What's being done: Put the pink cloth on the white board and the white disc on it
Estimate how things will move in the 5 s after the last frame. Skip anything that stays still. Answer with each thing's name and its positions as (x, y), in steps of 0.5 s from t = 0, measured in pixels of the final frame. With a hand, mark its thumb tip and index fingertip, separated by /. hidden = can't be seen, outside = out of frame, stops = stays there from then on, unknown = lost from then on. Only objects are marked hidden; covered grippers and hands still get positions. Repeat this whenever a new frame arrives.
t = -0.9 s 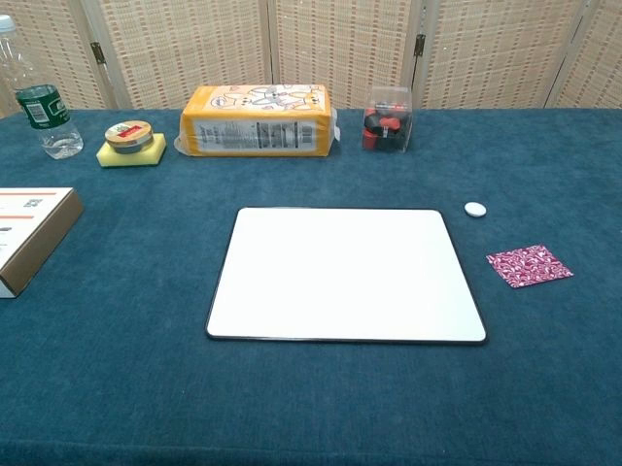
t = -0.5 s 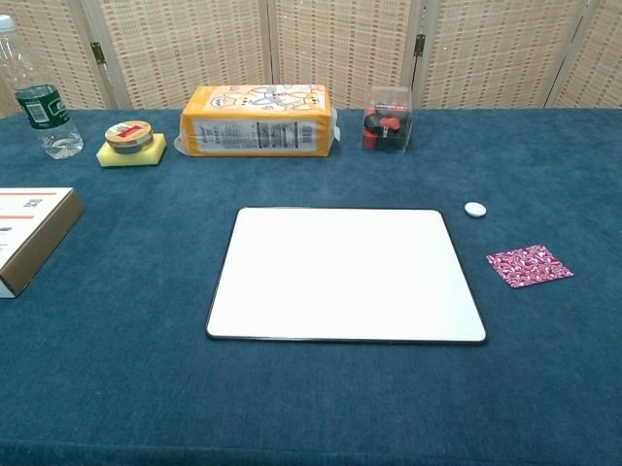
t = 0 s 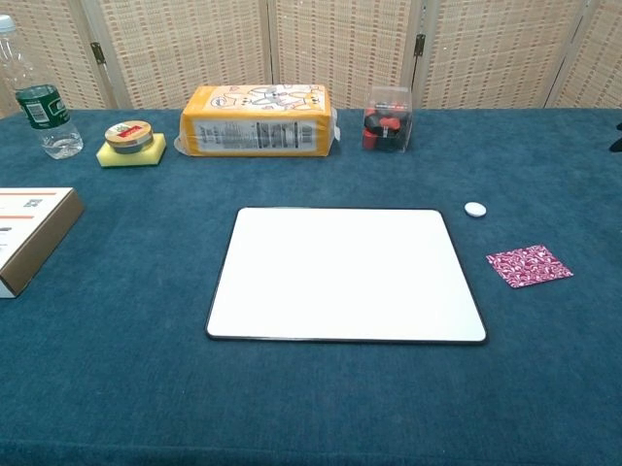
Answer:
pink patterned cloth: (529, 266) (529, 266) (529, 266) (529, 266) (529, 266) (529, 268) (527, 253) (462, 237) (418, 252) (411, 256) (411, 256)
robot hand: (620, 206)/(610, 149) (620, 248)/(558, 196) (579, 272)/(521, 224) (558, 283)/(507, 239) (556, 286)/(509, 243) (549, 286)/(511, 251) (549, 271)/(510, 235) (480, 254)/(447, 219) (435, 258)/(389, 209) (481, 239)/(432, 188) (506, 224)/(467, 182)

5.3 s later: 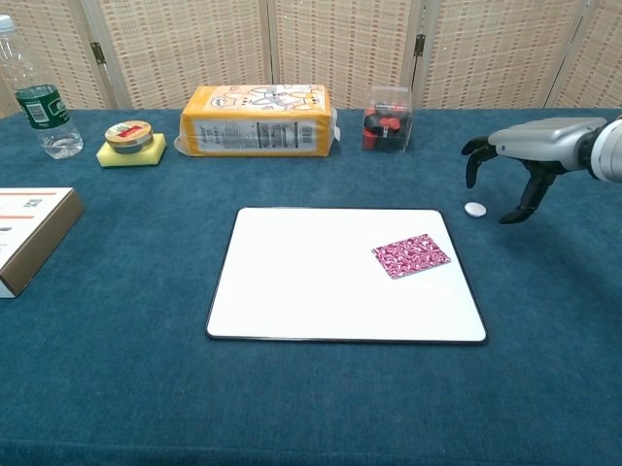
small white disc: (475, 210) (475, 210) (475, 210) (475, 210) (475, 210) (467, 207) (447, 213) (431, 234) (419, 247) stops
robot hand: (502, 221)/(470, 186) (492, 216)/(465, 186) (487, 219)/(465, 194) (483, 219)/(465, 197) (479, 220)/(468, 202) (470, 217)/(460, 199) (452, 224)/(439, 203) (437, 245)/(423, 224) (431, 256)/(397, 222) (469, 223)/(422, 168) outside

